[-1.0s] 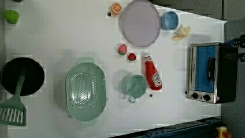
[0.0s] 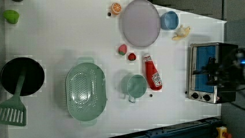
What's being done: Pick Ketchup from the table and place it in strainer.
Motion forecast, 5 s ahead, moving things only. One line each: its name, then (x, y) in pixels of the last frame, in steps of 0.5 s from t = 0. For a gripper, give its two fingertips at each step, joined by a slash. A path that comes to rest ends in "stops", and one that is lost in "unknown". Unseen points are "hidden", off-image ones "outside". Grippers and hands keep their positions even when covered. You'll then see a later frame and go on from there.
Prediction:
red ketchup bottle: (153, 74) (153, 74) (153, 74) (153, 73) (152, 73) (160, 77) (183, 69) (165, 75) (128, 84) (102, 85) (83, 90)
black robot gripper: (193, 72)/(206, 83) (169, 76)/(183, 76) (156, 76)/(170, 76) (149, 77)/(162, 77) (149, 77)/(158, 76) (156, 81)/(166, 80) (179, 75)/(188, 76) (161, 83)/(171, 86) (124, 91)/(134, 94) (99, 90)/(109, 92) (88, 92)/(101, 93)

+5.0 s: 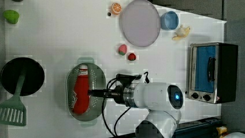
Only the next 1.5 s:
black robot gripper: (88, 93)/(101, 93) (107, 74)/(121, 79) (167, 51)/(178, 64) (228, 45)/(227, 65)

